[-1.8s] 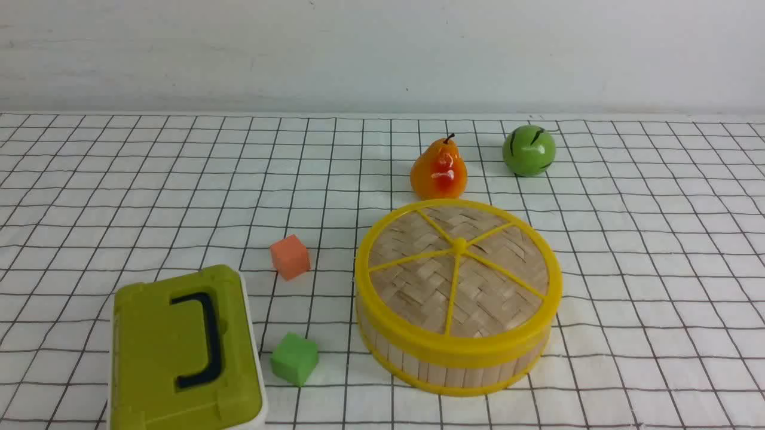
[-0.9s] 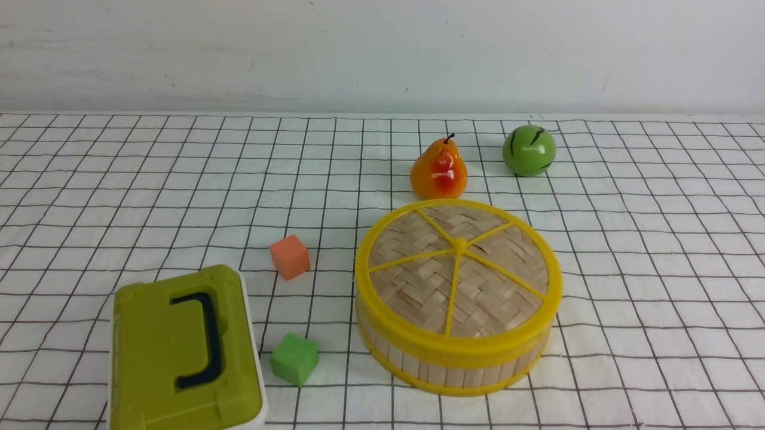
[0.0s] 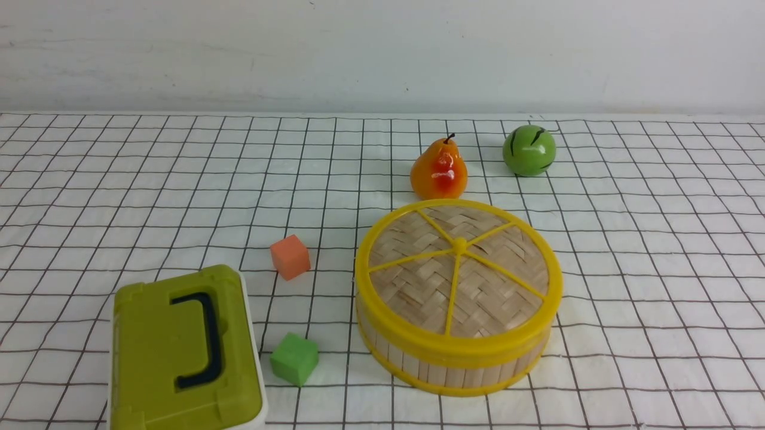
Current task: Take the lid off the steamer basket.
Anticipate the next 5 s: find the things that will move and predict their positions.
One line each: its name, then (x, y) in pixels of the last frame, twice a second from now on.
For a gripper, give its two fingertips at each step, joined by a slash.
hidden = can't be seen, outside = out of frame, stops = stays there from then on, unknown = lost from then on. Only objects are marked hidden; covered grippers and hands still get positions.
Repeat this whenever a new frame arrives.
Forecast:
yellow-rimmed woven steamer lid: (459, 281) (459, 281) (459, 281) (459, 281) (459, 281) (459, 281) (459, 281) (459, 281) (506, 148) (698, 223) (681, 258)
robot's right gripper: outside outside outside outside (656, 258)/(656, 256) (494, 226)/(508, 215) (437, 255)/(468, 236) (452, 248)/(460, 243) (488, 121)/(498, 115) (702, 184)/(715, 181) (671, 246)/(682, 244)

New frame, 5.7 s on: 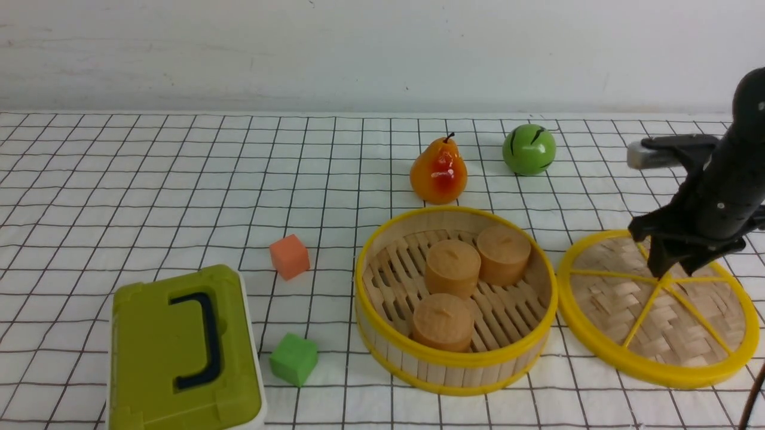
robot's right gripper: (651, 271)/(682, 268) (737, 112)/(743, 111) outside outside outside outside outside stops

